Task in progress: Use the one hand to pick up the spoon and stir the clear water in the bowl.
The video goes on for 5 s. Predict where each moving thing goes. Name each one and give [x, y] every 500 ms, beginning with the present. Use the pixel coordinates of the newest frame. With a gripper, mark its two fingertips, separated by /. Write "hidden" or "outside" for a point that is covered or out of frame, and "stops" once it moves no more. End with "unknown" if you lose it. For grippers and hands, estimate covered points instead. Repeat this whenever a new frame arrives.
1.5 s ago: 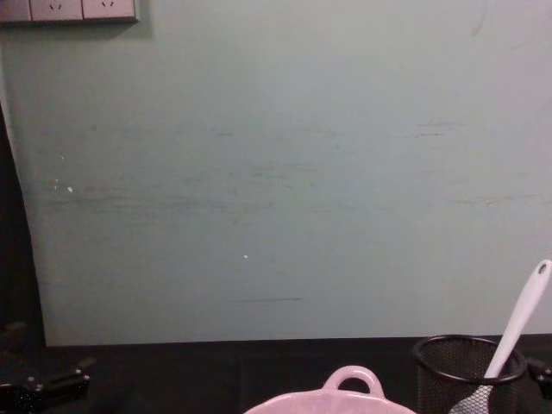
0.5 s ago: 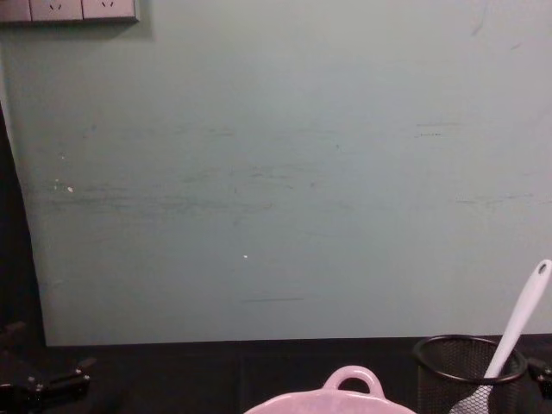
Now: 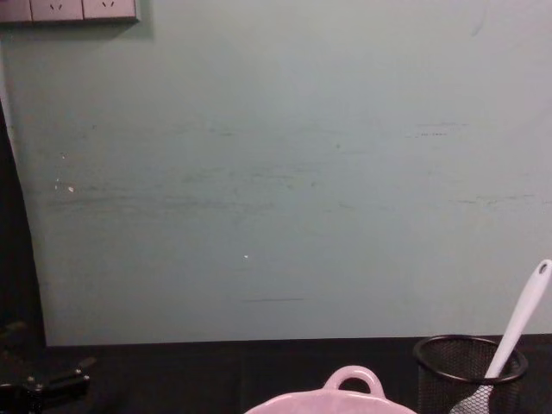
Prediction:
white silicone spatula: [497, 364] [497, 364] [497, 364] [497, 364] [497, 364] [496, 363] [493, 358] [497, 346] [502, 260] [448, 185] [396, 241]
robot's right gripper: outside outside [537, 270]/outside [505, 265]/[543, 303] [502, 266]/[540, 303] [510, 274]/[532, 295] [522, 283]/[528, 288] [524, 264]/[530, 268] [515, 160]/[521, 160] [450, 82]/[456, 83] [350, 111]/[355, 111]

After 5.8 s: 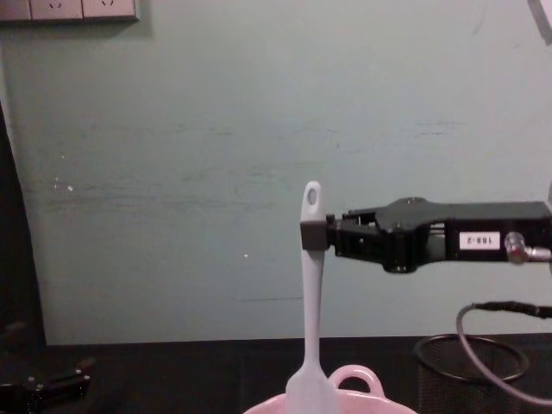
white silicone spatula: [312, 330] [312, 352] [316, 356] [330, 358] [305, 377] [289, 371] [328, 349] [351, 362] [332, 386] [279, 372] [328, 349]
robot's right gripper: [307, 233]/[312, 229] [307, 259]/[312, 253] [309, 259]/[313, 254] [324, 261]/[328, 254] [313, 291]/[317, 283] [265, 282]/[270, 274] [313, 266]/[318, 259] [372, 266]/[377, 259] [332, 297]/[337, 289] [273, 282]/[278, 275] [318, 263]/[323, 256]

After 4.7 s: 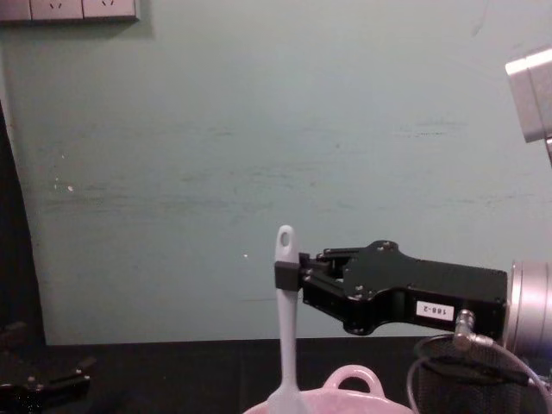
white silicone spatula: [288, 358] [355, 342] [360, 372] [305, 380] [275, 384] [282, 382] [289, 381] [289, 373] [295, 357] [348, 353] [339, 377]
robot's right gripper: [281, 272]/[286, 265] [347, 262]/[352, 256] [352, 286]/[357, 278] [272, 311]/[277, 302] [276, 281]/[282, 274] [336, 268]/[342, 262] [334, 273]/[340, 267] [267, 277]/[274, 272] [279, 266]/[285, 262] [353, 262]/[359, 258] [327, 287]/[333, 282]

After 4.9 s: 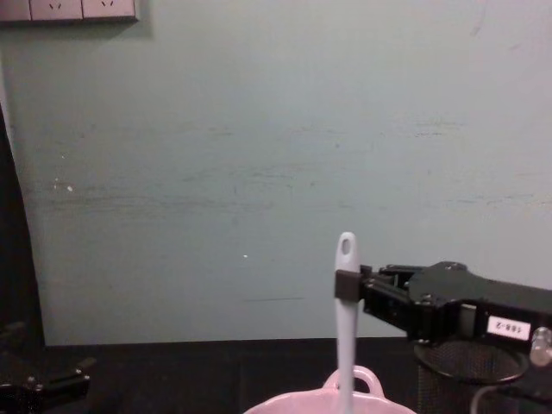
white silicone spatula: [346, 379] [310, 368] [323, 353] [362, 356] [321, 385] [323, 369] [325, 353] [349, 351] [312, 370] [290, 369] [309, 357]
robot's right gripper: [343, 281]/[348, 276] [272, 281]/[279, 276] [310, 264]/[317, 260] [358, 268]/[364, 263] [319, 288]/[325, 282] [249, 289]/[256, 283] [273, 260]/[280, 255] [330, 264]/[337, 259] [306, 274]/[313, 269] [254, 277]/[262, 272] [286, 262]/[293, 257]

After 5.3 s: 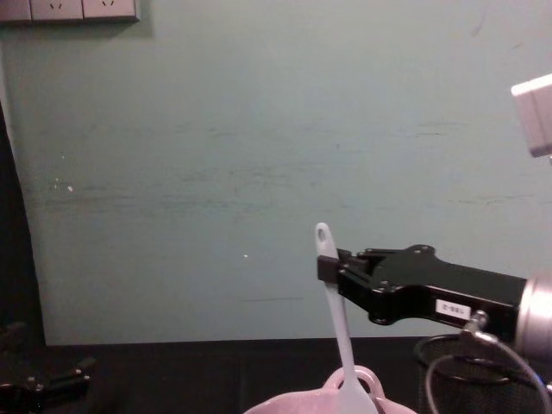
white silicone spatula: [347, 351] [343, 367] [298, 369] [308, 343] [354, 302] [406, 258] [459, 213] [476, 237] [484, 278] [489, 315] [486, 337]
robot's right gripper: [324, 265]/[331, 260] [326, 271]/[333, 266] [276, 274]/[284, 269] [290, 252]/[298, 248] [329, 177]/[337, 175] [397, 101]/[405, 100] [471, 93]/[479, 94] [503, 126]/[510, 127] [508, 174]/[516, 175] [505, 221]/[512, 223] [503, 247]/[511, 248]

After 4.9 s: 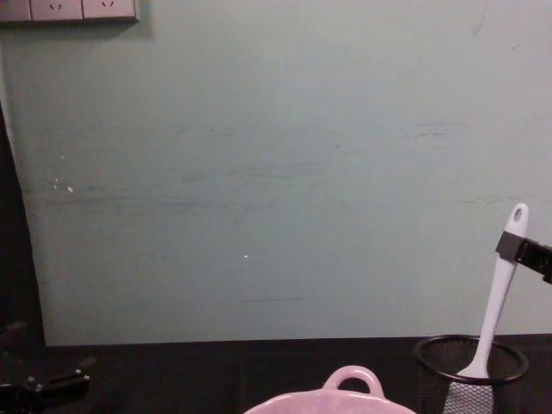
white silicone spatula: [486, 335] [485, 345] [484, 348] [484, 351] [488, 353] [492, 356] [496, 357] [500, 359] stops
robot's right gripper: [504, 242]/[511, 244] [500, 257]/[507, 259] [497, 267]/[504, 268] [493, 265]/[506, 268] [479, 260]/[514, 269] [472, 261]/[522, 271] [482, 281]/[538, 277] [488, 300]/[549, 274] [513, 314]/outside [526, 312]/outside outside

